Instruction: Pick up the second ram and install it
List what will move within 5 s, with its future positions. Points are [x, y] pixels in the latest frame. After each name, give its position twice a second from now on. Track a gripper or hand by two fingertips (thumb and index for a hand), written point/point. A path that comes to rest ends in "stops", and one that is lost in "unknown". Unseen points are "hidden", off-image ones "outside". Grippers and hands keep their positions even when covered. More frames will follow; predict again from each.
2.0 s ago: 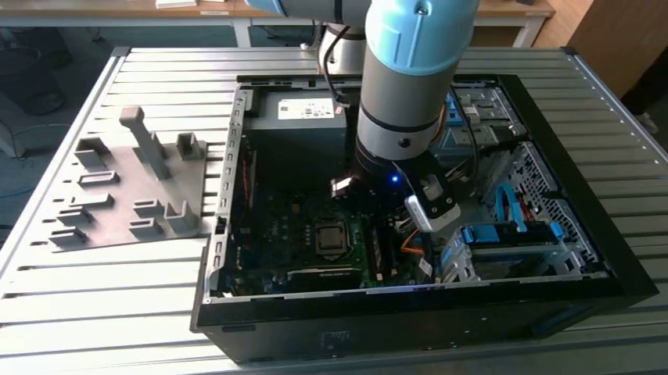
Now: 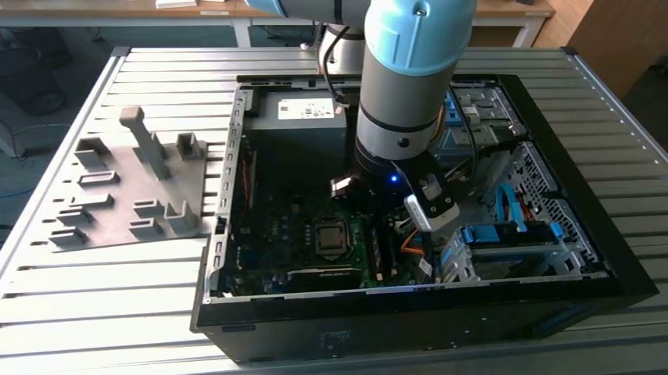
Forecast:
human hand: outside outside outside outside [654, 155]/[630, 148] [653, 165]/[624, 157] [650, 178]/[616, 167] [648, 189]/[610, 176] stops

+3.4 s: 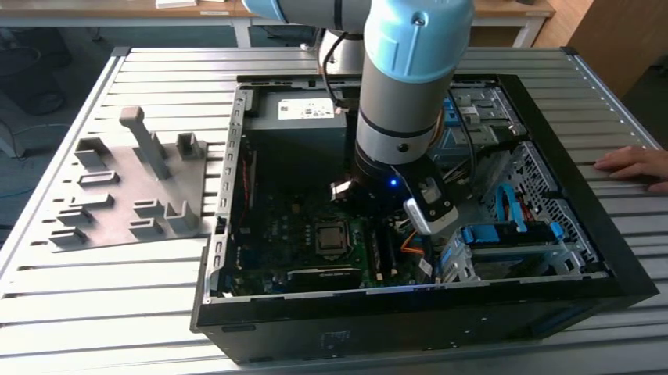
gripper: [374, 226]/[372, 226] [374, 226]/[372, 226] [377, 224]/[370, 225] [379, 215]/[371, 216] [376, 206]/[375, 206] stops

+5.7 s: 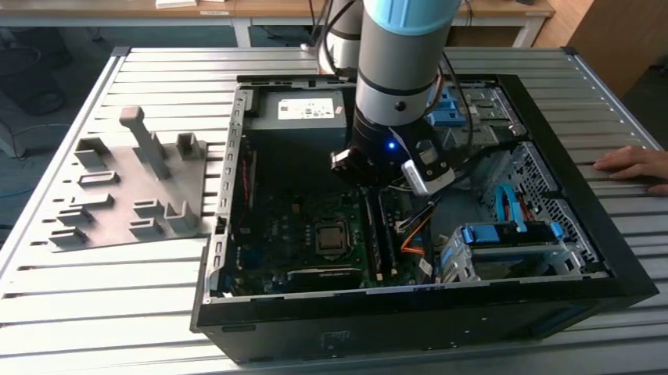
gripper: [372, 199]/[372, 199] [371, 201]/[371, 201] [371, 204]/[371, 204] [371, 201]/[371, 201] [372, 203]/[372, 203] [374, 215]/[374, 215] [376, 227]/[376, 227] [378, 238]/[378, 238] [379, 248]/[378, 248] stops

